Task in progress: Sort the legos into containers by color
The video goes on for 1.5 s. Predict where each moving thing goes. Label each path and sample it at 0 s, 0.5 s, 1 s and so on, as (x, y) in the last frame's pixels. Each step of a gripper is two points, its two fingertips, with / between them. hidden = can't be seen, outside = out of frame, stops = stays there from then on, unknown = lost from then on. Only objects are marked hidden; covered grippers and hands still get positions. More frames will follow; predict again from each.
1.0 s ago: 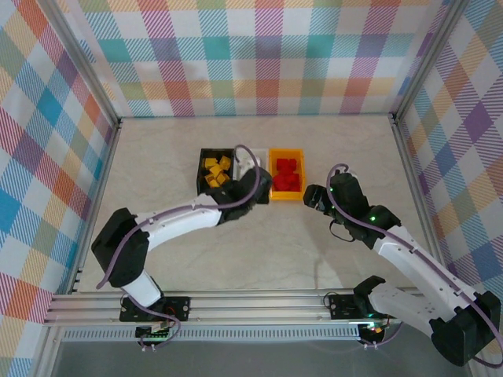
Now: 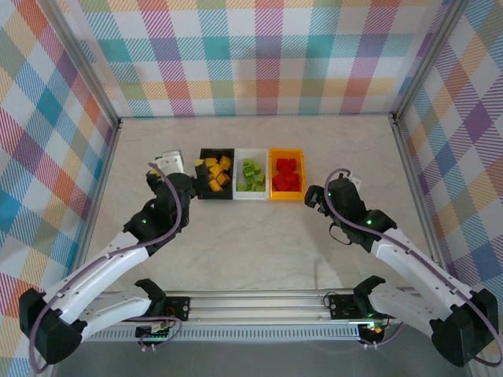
robot's left gripper: (163, 167)/(196, 162) (142, 190)/(170, 184) (154, 193)/(181, 189) (154, 191)/(180, 186)
robot's right gripper: (313, 192)/(340, 203) (315, 194)/(343, 203) (331, 182)/(360, 189) (338, 186)/(365, 189)

